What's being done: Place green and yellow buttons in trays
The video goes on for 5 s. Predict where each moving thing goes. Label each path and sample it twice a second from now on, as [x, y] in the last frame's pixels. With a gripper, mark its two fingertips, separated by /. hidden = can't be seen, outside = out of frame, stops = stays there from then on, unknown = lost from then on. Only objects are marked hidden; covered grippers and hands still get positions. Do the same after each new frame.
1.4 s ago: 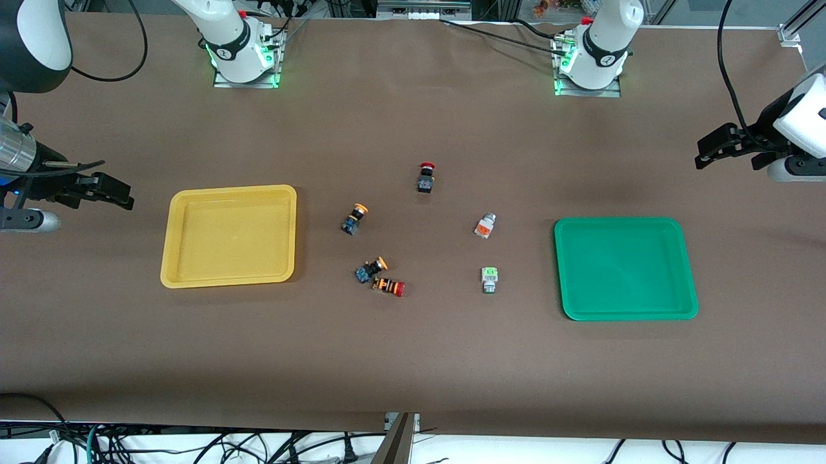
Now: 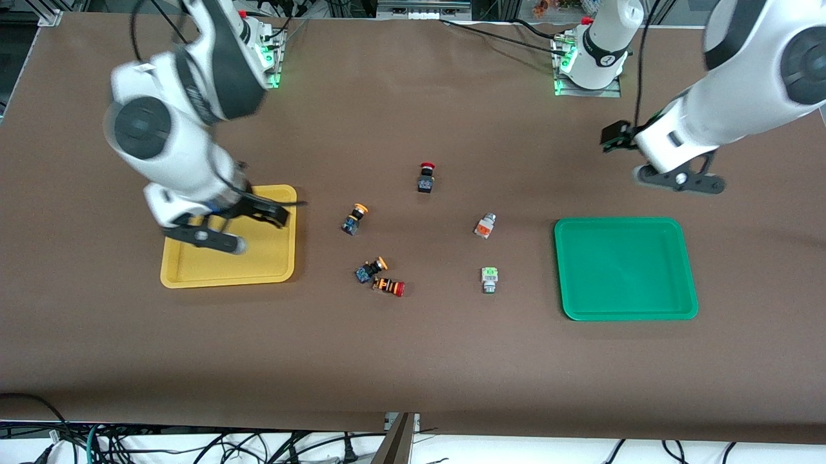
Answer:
yellow-capped dark button: [354, 219] [354, 219] [354, 219] [354, 219] [354, 219] [350, 221] [317, 231] [265, 246] [240, 254] stops
robot's left gripper: [607, 148]/[653, 156] [560, 204]/[600, 212] [500, 223]/[536, 230] [480, 230]/[512, 237] [473, 229]/[505, 237] [466, 225]/[498, 233] [471, 224]/[489, 229] [519, 224]/[535, 227] [590, 245]/[607, 249] [585, 247]/[612, 255] [549, 255]/[584, 264]
robot's right gripper: [236, 214]/[278, 225] [307, 222]/[342, 237] [328, 227]/[358, 244] [331, 227]/[358, 245] [335, 219]/[359, 237] [346, 221]/[355, 227] [293, 240]/[305, 243] [244, 251]/[260, 251] [256, 241]/[290, 248] [315, 231]/[342, 250] [342, 257]/[362, 278]

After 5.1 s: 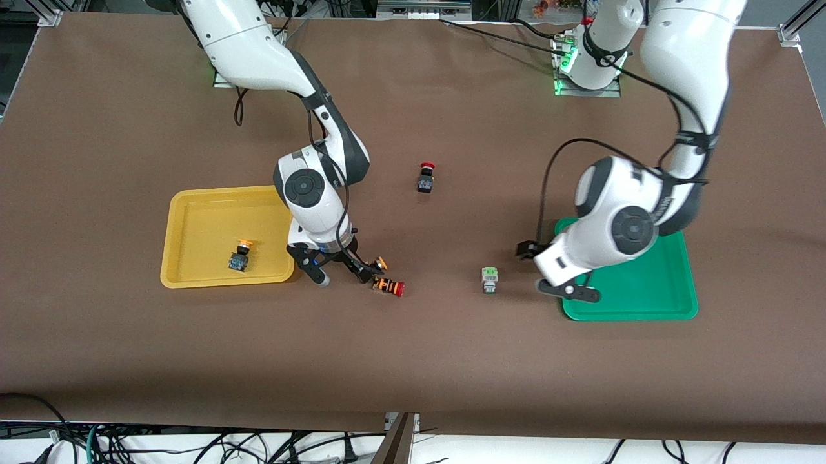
yellow-capped dark button: [370, 269] [370, 269] [366, 270] [327, 273] [252, 273] [214, 261] [201, 262] stops
white and green button: [489, 280] hidden hidden hidden hidden hidden [627, 268] stops
robot's left gripper: [525, 256]/[561, 264] [483, 281]/[517, 285] [468, 275]/[500, 278] [484, 275]/[499, 276] [551, 263]/[567, 264] [615, 263]/[629, 269] [616, 263]/[639, 275] [648, 238]/[691, 252] [701, 184]/[755, 188] [706, 155]/[760, 152] [701, 163]/[753, 160]
robot's right gripper: [343, 259]/[363, 279] [350, 266]/[368, 286] [363, 272]/[373, 283] [324, 276]/[338, 282] [235, 280]/[251, 282] [193, 260]/[210, 262] [156, 252]/[193, 257] [99, 224]/[143, 229] [70, 198]/[118, 200] [48, 169]/[98, 171] [48, 164]/[100, 166]

